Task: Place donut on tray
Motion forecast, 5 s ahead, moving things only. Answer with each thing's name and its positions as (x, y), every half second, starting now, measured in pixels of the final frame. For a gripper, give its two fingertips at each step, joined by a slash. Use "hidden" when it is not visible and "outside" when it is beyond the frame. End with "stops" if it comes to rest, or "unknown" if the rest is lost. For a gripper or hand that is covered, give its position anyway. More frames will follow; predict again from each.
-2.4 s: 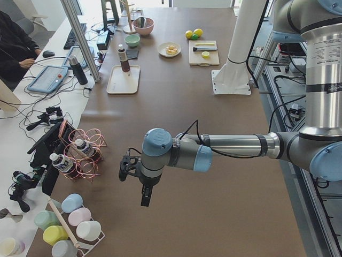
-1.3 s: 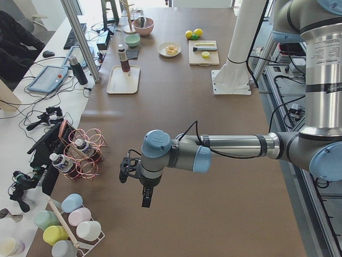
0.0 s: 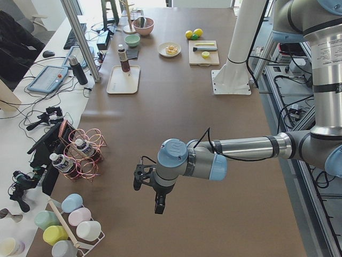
white round plate: (169, 50) (169, 50) (169, 50) (169, 50) (169, 50) (169, 49) (168, 47) (166, 44) (163, 49) (160, 54) (158, 58)
golden twisted donut: (171, 50) (171, 50) (171, 50) (171, 50) (171, 50) (171, 49) (170, 47) (169, 44) (166, 49) (163, 54) (160, 58)
robot's left gripper: (157, 210)/(159, 188) (157, 208)/(159, 187) (155, 206)/(158, 185) (157, 204)/(159, 183) (156, 203)/(158, 182) (155, 203)/(157, 182) (154, 202)/(155, 181) (152, 202)/(154, 180) (142, 176)/(145, 156) (134, 125)/(136, 109) (141, 96)/(142, 82)
robot's right gripper: (167, 8)/(168, 3) (166, 14)/(166, 9) (165, 28)/(164, 24) (167, 40)/(166, 36) (168, 46)/(167, 42) (168, 46)/(167, 44) (167, 45)/(167, 45) (165, 40)/(165, 40) (160, 43)/(160, 43) (158, 49)/(158, 49) (157, 53)/(157, 53)

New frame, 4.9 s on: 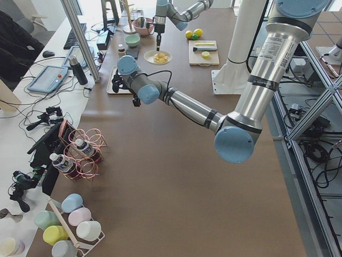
white round plate: (158, 57) (158, 60) (158, 64) (158, 66) (158, 66) (158, 65) (159, 64) (159, 63) (156, 66) (149, 69) (141, 73)
golden twisted donut: (160, 58) hidden hidden hidden hidden (160, 66) hidden hidden hidden hidden hidden
robot's left gripper: (139, 103)/(140, 89) (149, 85)/(150, 72) (154, 77)/(154, 64) (158, 77)/(158, 65) (159, 76)/(159, 67) (159, 75)/(159, 68) (159, 71)/(159, 70) (159, 71)/(159, 70) (158, 73)/(158, 72) (152, 76)/(151, 75) (146, 80)/(146, 79)
robot's right gripper: (158, 52)/(158, 52) (158, 55)/(158, 55) (158, 58)/(158, 57) (158, 58)/(158, 58) (158, 58)/(158, 58) (158, 58)/(158, 58) (158, 58)/(158, 58) (158, 58)/(158, 57) (156, 55)/(157, 52) (155, 49)/(156, 46) (156, 47)/(157, 44)

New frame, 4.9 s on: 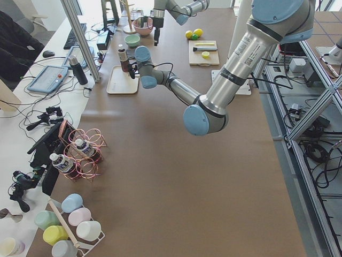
white round plate: (143, 72) (135, 75) (127, 78) (124, 80) (122, 82) stops
robot's left gripper: (148, 78)/(147, 77) (139, 79)/(139, 79) (134, 84)/(133, 83) (131, 85)/(131, 85) (131, 87)/(130, 86) (132, 86)/(126, 78) (130, 89)/(123, 78) (125, 104)/(120, 92) (124, 132)/(121, 117) (128, 167)/(130, 150) (140, 199)/(143, 179)
robot's right gripper: (155, 47)/(157, 45) (157, 44)/(158, 42) (156, 42)/(157, 40) (155, 42)/(157, 40) (155, 42)/(157, 40) (155, 42)/(156, 40) (154, 43)/(156, 40) (151, 36)/(152, 32) (155, 23)/(155, 17) (161, 14)/(160, 8) (167, 10)/(166, 4)

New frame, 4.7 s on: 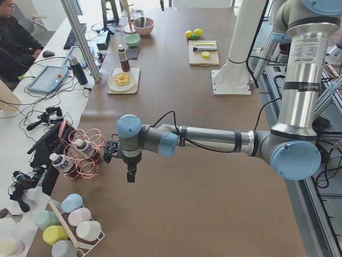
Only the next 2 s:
robot's left gripper: (132, 180)/(135, 162) (143, 205)/(146, 184) (145, 203)/(147, 181) (147, 198)/(149, 177) (147, 197)/(149, 175)
robot's right gripper: (163, 12)/(162, 6) (169, 8)/(168, 3) stops

